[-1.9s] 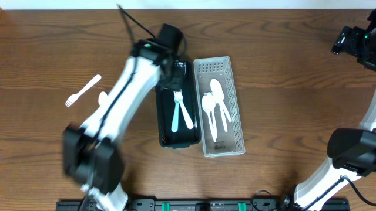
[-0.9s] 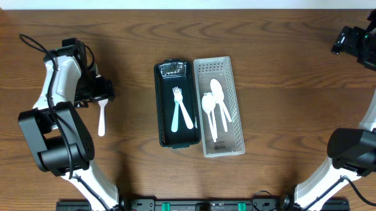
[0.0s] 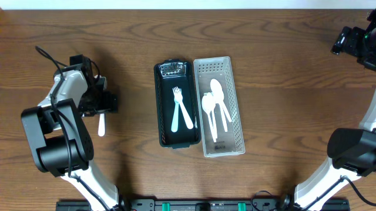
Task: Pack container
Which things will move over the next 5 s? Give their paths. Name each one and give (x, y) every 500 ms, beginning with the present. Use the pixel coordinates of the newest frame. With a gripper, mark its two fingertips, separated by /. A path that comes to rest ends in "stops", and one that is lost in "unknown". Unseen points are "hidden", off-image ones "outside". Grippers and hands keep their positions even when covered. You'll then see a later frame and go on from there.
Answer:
white plastic spoon: (102, 114) (102, 114) (123, 104) (145, 94) (157, 88) hidden (181, 110) stops
robot's left gripper: (94, 115)/(115, 113) (97, 115)/(111, 113) (103, 116)/(105, 116) (130, 74)/(132, 74) (170, 88)/(171, 88) (171, 104)/(181, 106) (120, 62)/(147, 68) (43, 80)/(69, 59) (62, 88)/(58, 59) (78, 94)/(65, 72) (71, 88)/(62, 63)
robot's right gripper: (335, 51)/(367, 65) (335, 51)/(367, 65) (335, 51)/(367, 65) (335, 51)/(367, 65) (335, 51)/(366, 65) (334, 52)/(365, 66) (334, 53)/(365, 66) (333, 55)/(364, 69) (332, 60)/(363, 74) stops

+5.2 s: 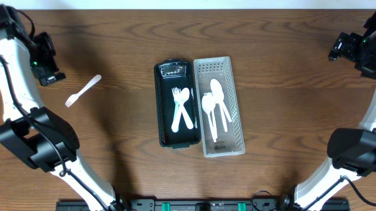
robot's left gripper: (64, 79)/(54, 52) (75, 91)/(64, 69) (77, 98)/(66, 79) (69, 104)/(60, 85) (68, 105)/(59, 85) (74, 107)/(67, 88) (74, 105)/(68, 90) (74, 105)/(68, 88) (70, 101)/(68, 83) (71, 94)/(70, 87) (70, 93)/(71, 88)

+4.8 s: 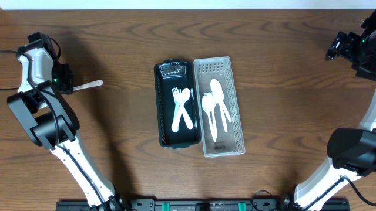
white plastic spoon: (181, 110) (181, 110) (181, 110) (181, 110) (181, 110) (177, 110) (173, 111) stops
white plastic fork: (81, 87) (92, 81) (102, 76) (129, 84) (166, 102) (168, 112) (171, 116) stops
robot's left gripper: (71, 93)/(70, 88) (71, 95)/(72, 90) (75, 78)/(78, 72) (148, 64)/(155, 64) (163, 86)/(169, 86) (159, 96)/(173, 96) (149, 61)/(179, 65) (82, 20)/(115, 13) (91, 26)/(123, 21) (87, 63)/(121, 58) (93, 107)/(126, 104)
robot's right gripper: (327, 58)/(357, 74) (327, 57)/(357, 73) (327, 57)/(357, 72) (328, 53)/(359, 67) (328, 53)/(359, 66) (309, 63)/(338, 73) (285, 50)/(315, 55) outside outside (299, 28)/(336, 33) (275, 78)/(308, 79)

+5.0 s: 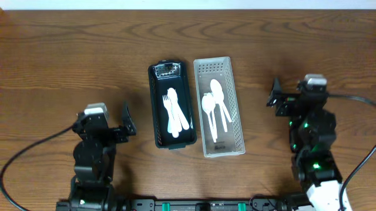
robot's left gripper: (93, 107)/(126, 104) (94, 111)/(126, 107) (94, 111)/(126, 107) (94, 111)/(126, 107) (94, 111)/(126, 107) (94, 111)/(126, 107) (94, 111)/(126, 107) (94, 111)/(126, 107) (96, 128)/(129, 127) (99, 113)/(133, 115) (105, 118)/(136, 120)
robot's right gripper: (275, 78)/(308, 79) (274, 95)/(306, 98) (271, 129)/(302, 130) (279, 142)/(312, 144) (281, 114)/(318, 112) (269, 122)/(302, 117) stops

